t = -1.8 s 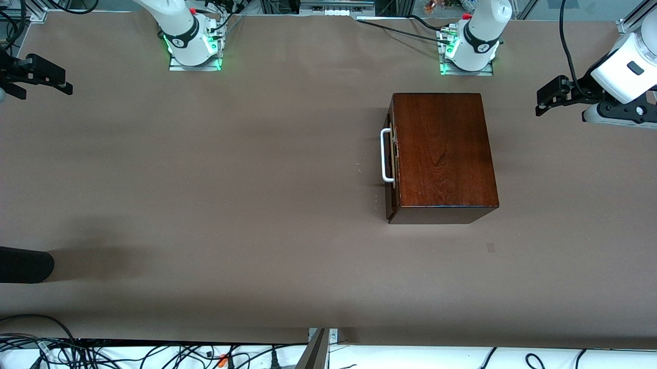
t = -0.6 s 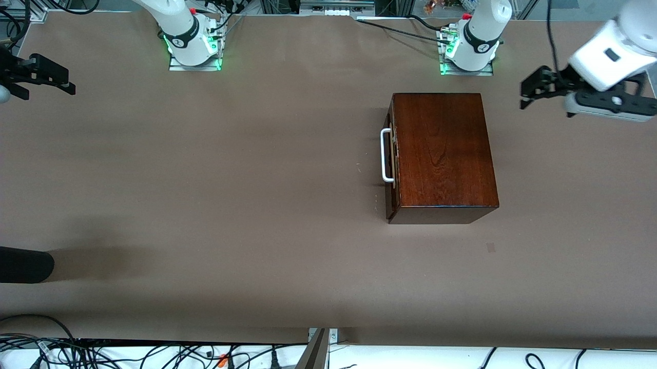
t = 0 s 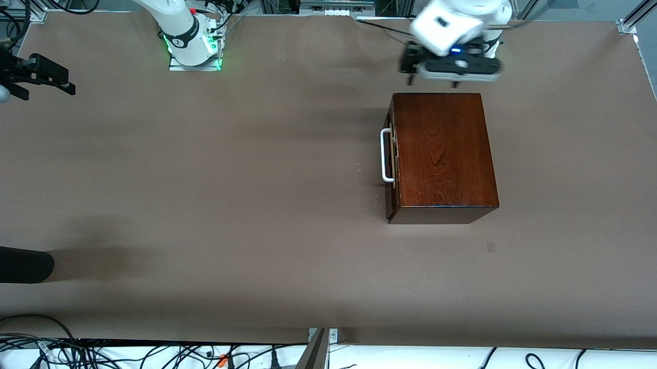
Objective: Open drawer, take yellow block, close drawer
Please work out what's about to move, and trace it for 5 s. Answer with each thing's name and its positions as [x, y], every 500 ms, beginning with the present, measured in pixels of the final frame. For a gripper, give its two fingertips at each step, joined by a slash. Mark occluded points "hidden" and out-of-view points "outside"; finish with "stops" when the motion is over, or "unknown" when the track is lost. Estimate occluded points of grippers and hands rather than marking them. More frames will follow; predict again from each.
wooden drawer with white handle: [435, 155] [435, 155] [435, 155] [435, 155] [435, 155] [435, 155] [435, 155] [434, 155] [429, 155] [420, 155] [413, 155]
robot's left gripper: [412, 82]/[453, 84] [353, 96]/[390, 91] [346, 126]/[379, 121] [350, 138]/[382, 136] [354, 149]/[384, 148] [360, 156]/[389, 155] [358, 159]/[387, 157] [357, 162]/[385, 159] [350, 159]/[378, 157] [340, 158]/[368, 155] [334, 158]/[362, 155]
robot's right gripper: [30, 95]/[73, 91] [25, 101]/[69, 96] [25, 107]/[70, 102] [25, 110]/[70, 106] [24, 108]/[69, 103] [23, 118]/[68, 113] [30, 137]/[75, 133] [37, 139]/[82, 135] stops

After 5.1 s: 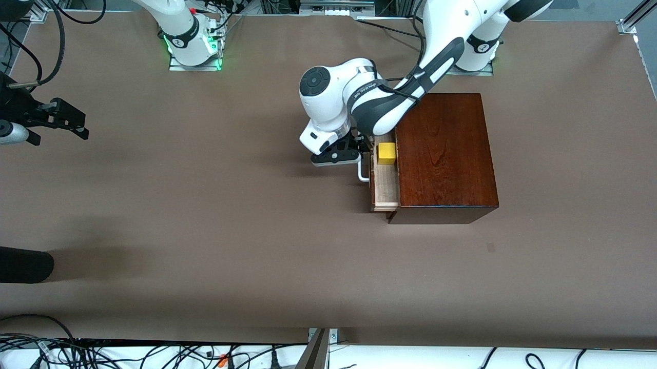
wooden drawer with white handle: [413, 155] [405, 155] [396, 155] [387, 155] [385, 155] stops
yellow block: [387, 153] [379, 153] [370, 153] [360, 153] [358, 153] stops
robot's left gripper: [332, 158]/[360, 155] [325, 158]/[353, 155] [313, 155]/[341, 152] [306, 155]/[334, 152] [295, 155]/[324, 152] [343, 139]/[380, 135] [417, 153]/[453, 146] [471, 182]/[507, 177] [519, 175]/[555, 175] [543, 131]/[583, 131] [528, 124]/[568, 126]
robot's right gripper: [40, 141]/[85, 136] [40, 141]/[85, 136] [41, 141]/[85, 136] [39, 143]/[84, 137] [39, 143]/[83, 138] [39, 143]/[83, 138] [48, 138]/[91, 133] [58, 140]/[101, 134] [132, 134]/[170, 116] [266, 143]/[289, 118] [314, 167]/[325, 138]

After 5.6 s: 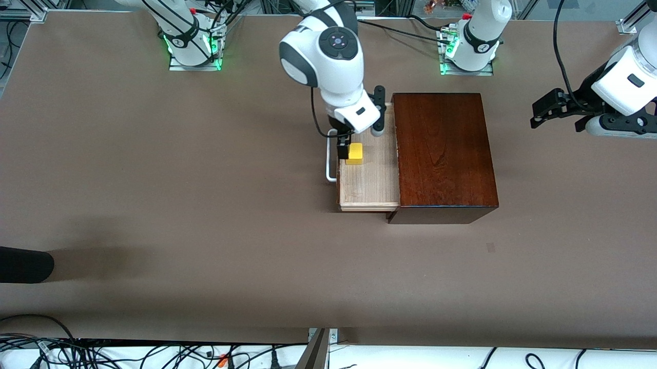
yellow block: [353, 153] [353, 153] [353, 153] [353, 153] [353, 153] [353, 153] [331, 155] [303, 157] [275, 160] [209, 164] [187, 175]
robot's left gripper: [533, 124]/[574, 127] [543, 126]/[586, 128] [544, 126]/[588, 128] [544, 126]/[588, 128] [544, 126]/[588, 128] [544, 126]/[588, 128] [544, 126]/[588, 128] [544, 126]/[588, 128] [544, 126]/[588, 128] [544, 126]/[588, 128] [531, 123]/[576, 128]
robot's right gripper: [344, 158]/[347, 130] [356, 154]/[355, 127] [353, 160]/[352, 134] [356, 162]/[354, 137] [356, 164]/[354, 138] [354, 166]/[353, 142] [353, 165]/[353, 150] [346, 157]/[348, 141] [271, 164]/[280, 146] [197, 169]/[213, 153] [171, 177]/[187, 164]

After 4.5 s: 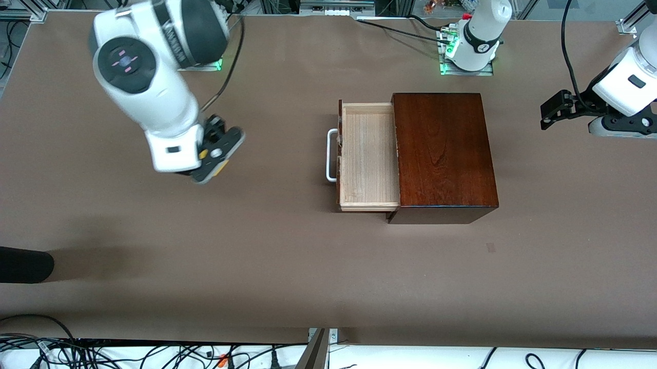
wooden drawer with white handle: [381, 155] [381, 155] [381, 155] [381, 155] [381, 155] [381, 155] [381, 155] [381, 155] [390, 155] [403, 155] [416, 155]
yellow block: [210, 163] [189, 175] [169, 175] [149, 174] [162, 182] [175, 190] [188, 197] stops
robot's left gripper: [544, 126]/[588, 128] [533, 123]/[578, 128] [462, 106]/[504, 119] [371, 109]/[402, 133] [323, 117]/[333, 146] [322, 125]/[319, 152] [327, 132]/[322, 158] [335, 133]/[331, 160] [337, 133]/[335, 160] [350, 135]/[350, 162] [370, 139]/[371, 167]
robot's right gripper: [201, 168]/[217, 151] [173, 177]/[189, 164] [140, 177]/[158, 165] [134, 175]/[152, 166] [130, 184]/[148, 176] [165, 194]/[181, 188] [177, 197]/[192, 192] [168, 199]/[194, 190] [142, 199]/[171, 190] [101, 160]/[136, 152] [71, 132]/[111, 125]

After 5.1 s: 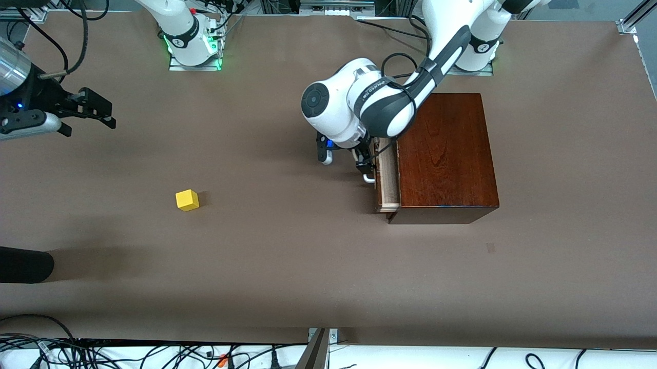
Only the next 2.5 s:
wooden drawer with white handle: [419, 155] [434, 155] stops
robot's left gripper: [372, 139]/[373, 167] [389, 142]/[394, 170] [387, 143]/[393, 172] [369, 135]/[386, 162] [412, 119]/[446, 141] [484, 123]/[527, 141]

